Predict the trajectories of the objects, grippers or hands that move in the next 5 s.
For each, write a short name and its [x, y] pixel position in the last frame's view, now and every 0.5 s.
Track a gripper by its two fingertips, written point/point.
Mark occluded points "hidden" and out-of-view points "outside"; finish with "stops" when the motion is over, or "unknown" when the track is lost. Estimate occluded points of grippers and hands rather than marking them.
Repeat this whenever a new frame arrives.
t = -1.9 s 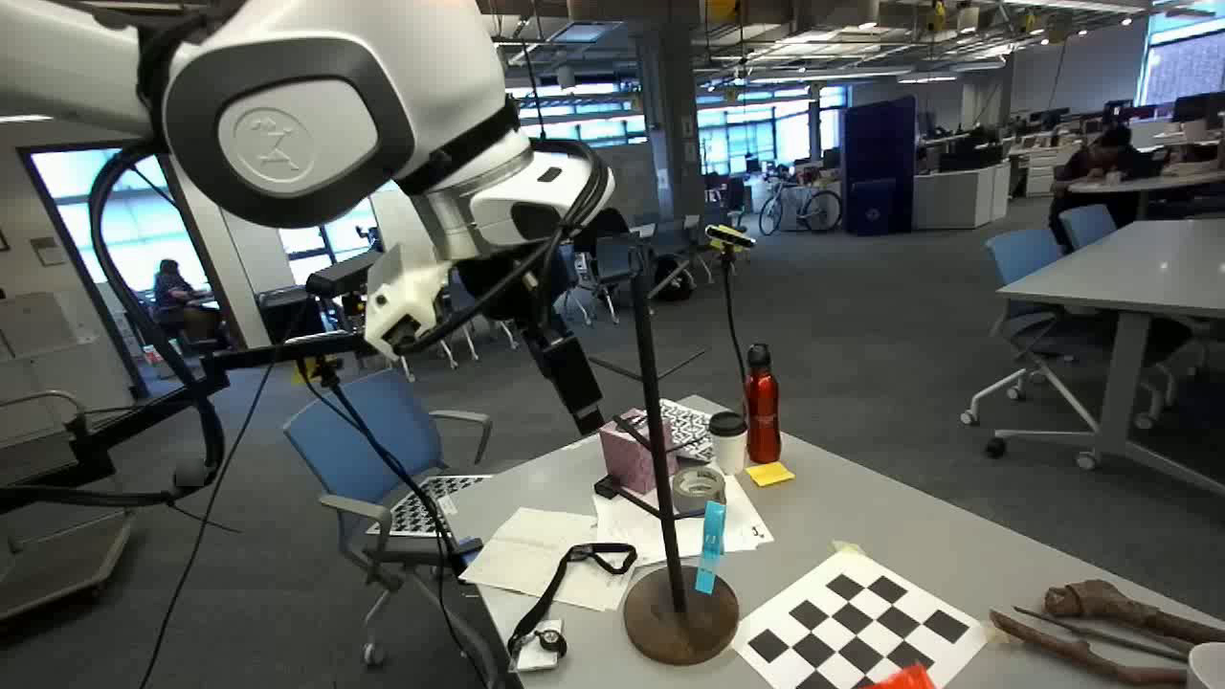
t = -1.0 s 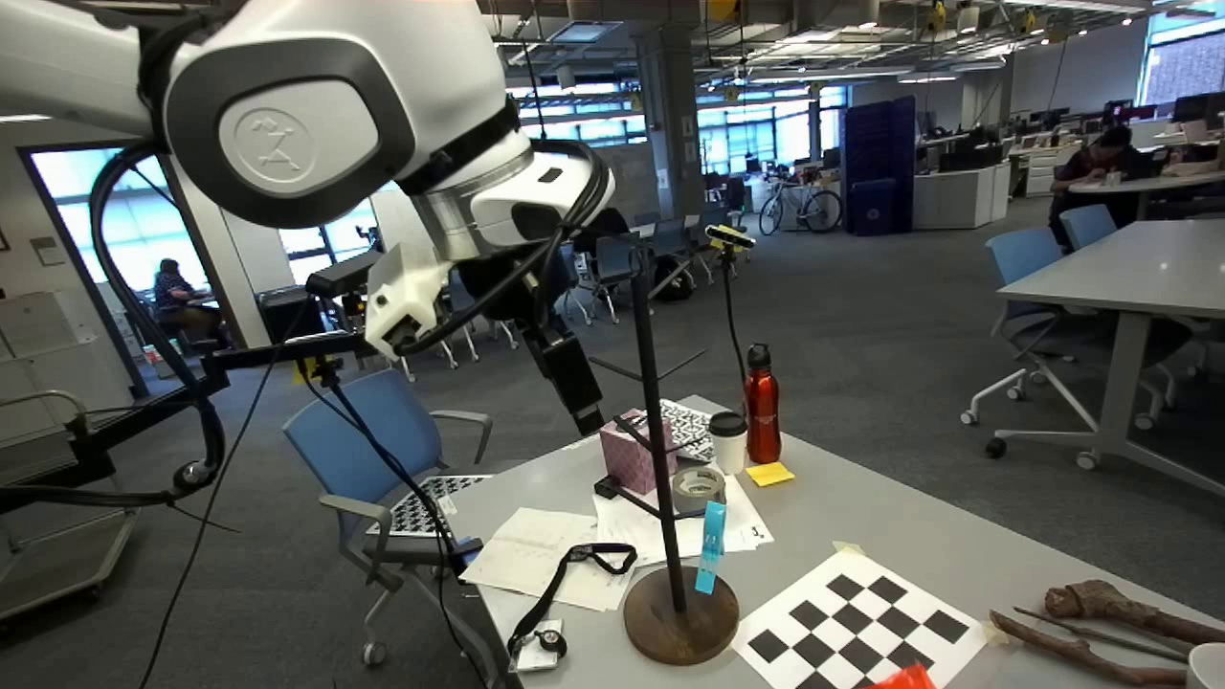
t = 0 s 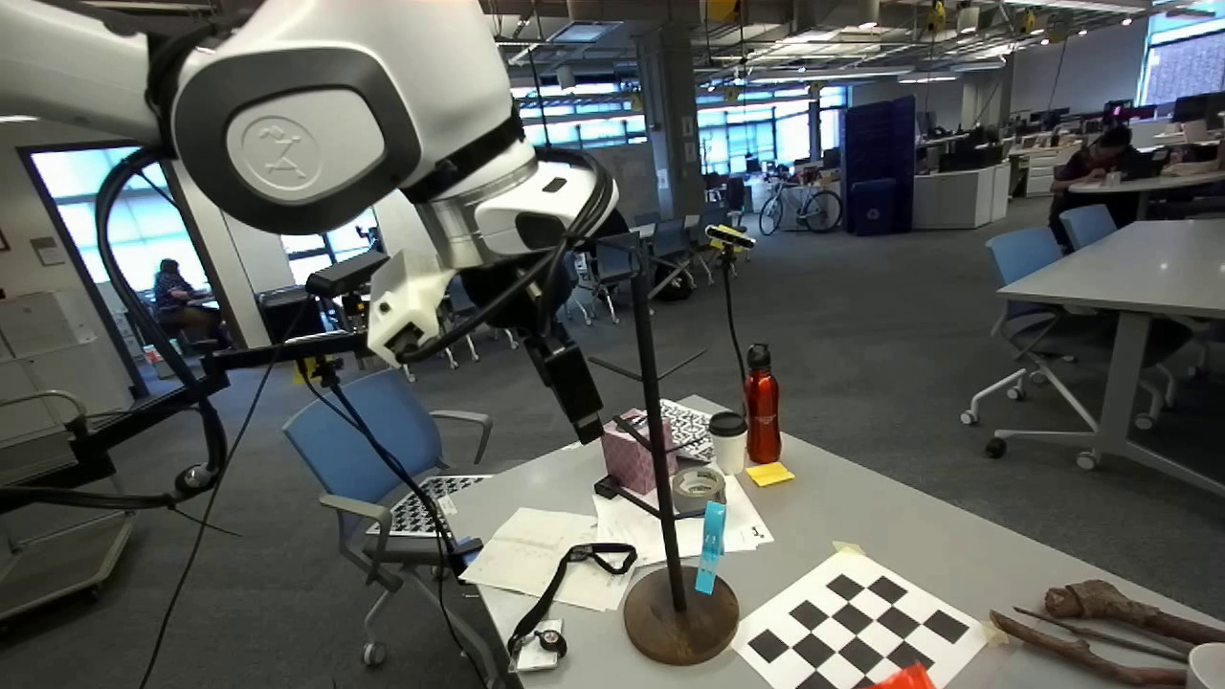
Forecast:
gripper: [594, 437]/[562, 388] [584, 504]/[556, 445] [568, 584]/[539, 515] [568, 597]/[539, 526] [579, 590]/[548, 522] [625, 557]/[588, 501] [633, 551]/[595, 498] [634, 586]/[591, 533] [658, 585]/[600, 543] [664, 577]/[603, 537] [675, 565]/[615, 531]

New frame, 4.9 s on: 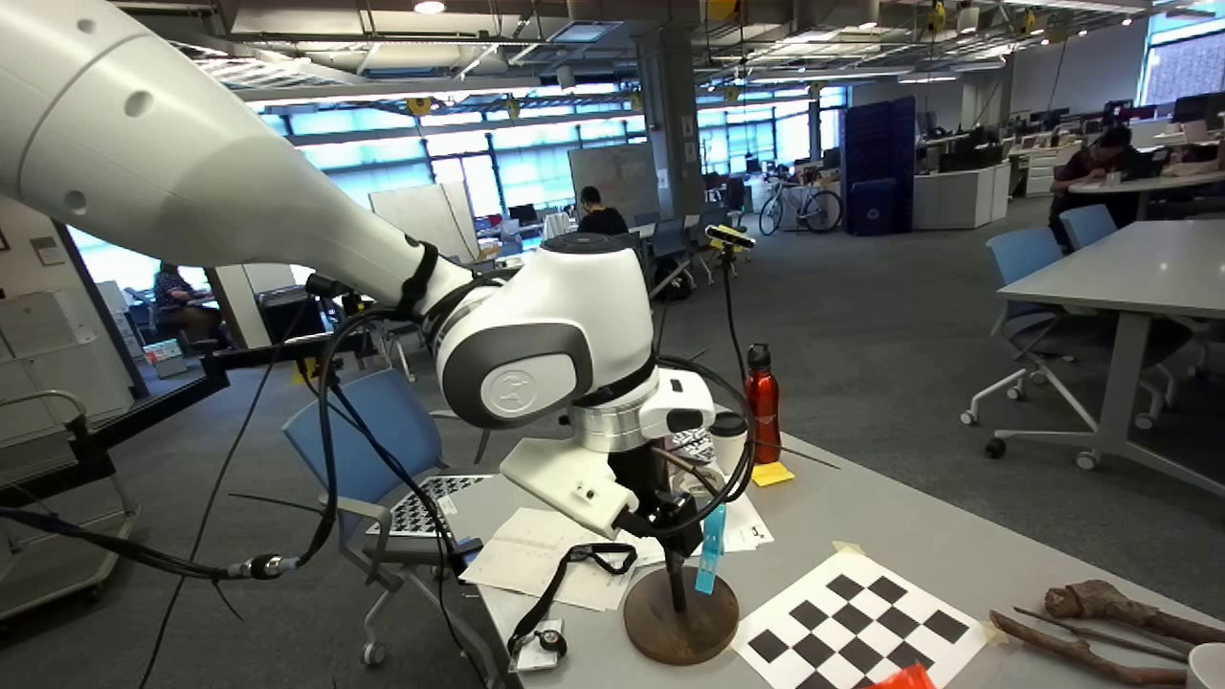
light blue plastic clip: [710, 547] [710, 547] [710, 547] [710, 547] [710, 547] [710, 547] [712, 547] [714, 547] [723, 547] [731, 549] [752, 556]
gripper: [674, 567]/[614, 532] [675, 566]/[614, 534] [697, 577]/[633, 547] [721, 580]/[659, 552] [745, 582]/[683, 554] [744, 574]/[684, 548] [748, 572]/[688, 545] [751, 573]/[701, 551] [732, 565]/[718, 558] [731, 563]/[730, 562] [750, 565]/[748, 564]

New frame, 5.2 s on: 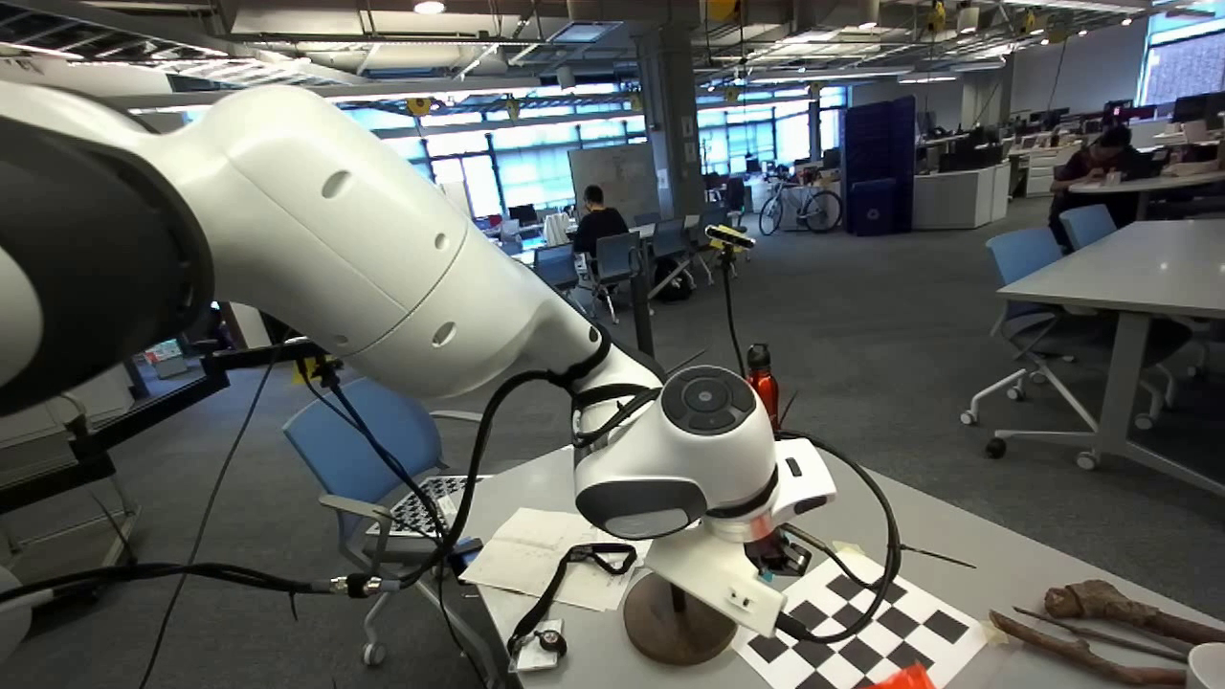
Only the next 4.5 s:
light blue plastic clip: [762, 559] [762, 594] [745, 637] [747, 658] [763, 670] [773, 682] stops
gripper: [761, 569]/[760, 569] [760, 606]/[759, 605] [740, 645]/[739, 645] [721, 658]/[719, 657] [741, 684]/[712, 654] outside/[703, 641] outside/[709, 636] [774, 645]/[710, 596] [754, 578]/[689, 538] [717, 515]/[653, 486]

